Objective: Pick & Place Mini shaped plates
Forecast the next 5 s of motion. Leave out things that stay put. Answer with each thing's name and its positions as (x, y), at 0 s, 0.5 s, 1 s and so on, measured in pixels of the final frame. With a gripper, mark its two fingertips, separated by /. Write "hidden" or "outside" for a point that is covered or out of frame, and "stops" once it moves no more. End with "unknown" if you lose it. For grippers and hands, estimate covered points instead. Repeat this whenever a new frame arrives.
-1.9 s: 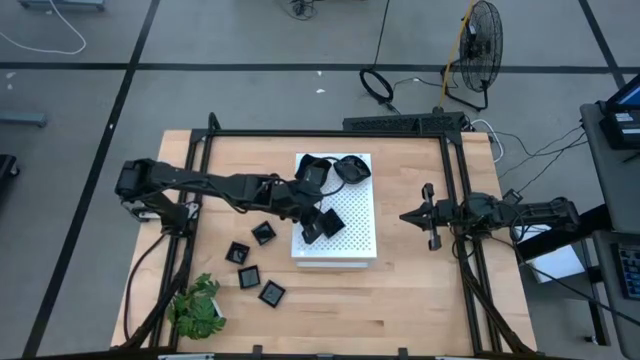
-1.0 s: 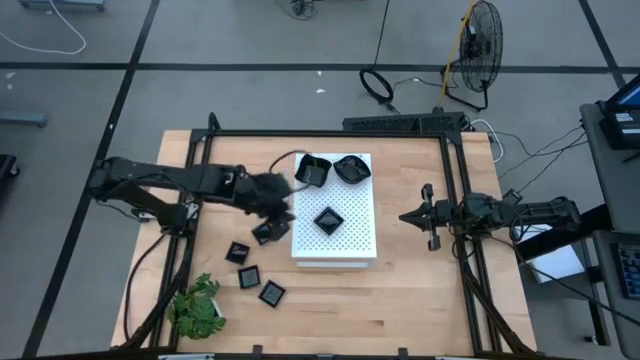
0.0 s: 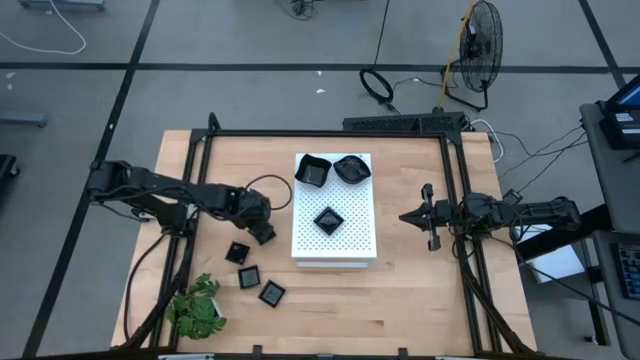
small black square plate: (264, 233) (264, 233) (264, 233) (266, 221) (290, 195) (324, 214) (329, 222) stops
robot's left gripper: (253, 222)/(260, 227) (255, 224)/(262, 230) (257, 227)/(260, 230) (259, 218)/(260, 219) (280, 193)/(280, 193) (319, 214)/(319, 214) (321, 215)/(321, 216) (320, 212)/(321, 216) (269, 197)/(271, 200) (235, 233)/(246, 237) (223, 250)/(233, 252)

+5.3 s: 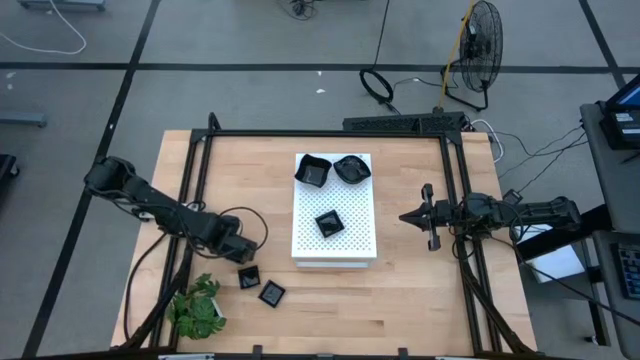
small black square plate: (237, 253) (245, 248) (262, 229) (295, 211) (311, 210) (319, 217) (327, 223) stops
robot's left gripper: (229, 251)/(237, 253) (239, 248)/(239, 249) (253, 225)/(254, 226) (283, 197)/(284, 198) (319, 213)/(319, 213) (321, 208)/(322, 210) (321, 209)/(322, 210) (313, 206)/(316, 214) (258, 226)/(265, 232) (238, 269)/(248, 270) (234, 274)/(243, 273)

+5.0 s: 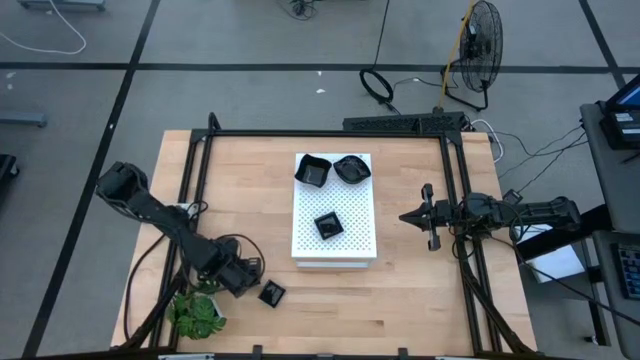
small black square plate: (249, 277) (249, 277) (254, 271) (266, 254) (283, 228) (306, 216) (323, 220) (325, 222) stops
robot's left gripper: (234, 274)/(243, 273) (234, 273)/(243, 273) (242, 269)/(242, 269) (254, 242)/(254, 242) (260, 206)/(260, 206) (302, 206)/(302, 206) (323, 209)/(323, 209) (317, 203)/(318, 210) (306, 206)/(308, 213) (316, 202)/(320, 210) (321, 195)/(324, 203)

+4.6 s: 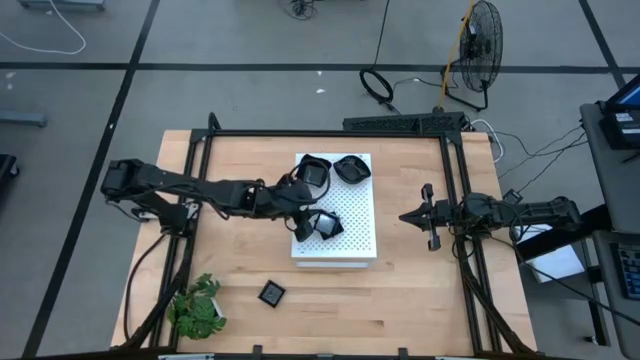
small black square plate: (329, 226) (329, 226) (330, 228) (331, 229) (331, 229) (329, 235) (319, 248) stops
small black square plate: (329, 226) (329, 226) (330, 228) (331, 228) (331, 228) (329, 235) (319, 247) stops
small black square plate: (329, 226) (329, 226) (330, 228) (331, 228) (331, 228) (329, 234) (319, 247) stops
small black square plate: (325, 224) (327, 223) (328, 225) (329, 226) (331, 228) (329, 234) (319, 247) stops
white perforated tray: (334, 209) (334, 209) (334, 209) (334, 209) (334, 209) (331, 213) (322, 221) stops
black square bowl: (313, 170) (313, 170) (313, 170) (313, 170) (313, 170) (312, 173) (303, 187) stops
black leaf-shaped bowl: (352, 169) (352, 169) (352, 169) (352, 169) (352, 169) (350, 171) (340, 185) stops
robot's left gripper: (318, 201)/(321, 209) (321, 191)/(324, 199) (321, 198)/(324, 206) (326, 202)/(329, 210) (330, 203)/(332, 211) (298, 233)/(301, 240) (297, 225)/(300, 233) (275, 233)/(279, 241) (266, 281)/(272, 286) (266, 289)/(272, 294) (254, 283)/(261, 287)

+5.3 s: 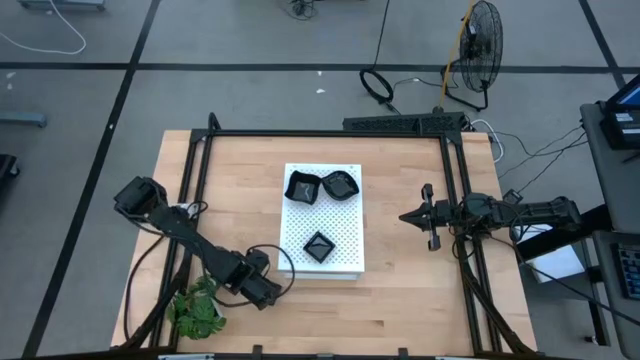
small black square plate: (270, 293) (270, 293) (271, 295) (270, 274) (269, 253) (284, 241) (310, 236) (318, 240) (321, 241) stops
robot's left gripper: (254, 283)/(261, 288) (255, 284)/(262, 288) (256, 288)/(261, 291) (250, 287)/(250, 287) (240, 254)/(240, 254) (296, 239)/(296, 239) (307, 234)/(307, 234) (315, 234)/(315, 235) (316, 229)/(316, 233) (253, 182)/(253, 188) (253, 206)/(253, 212)

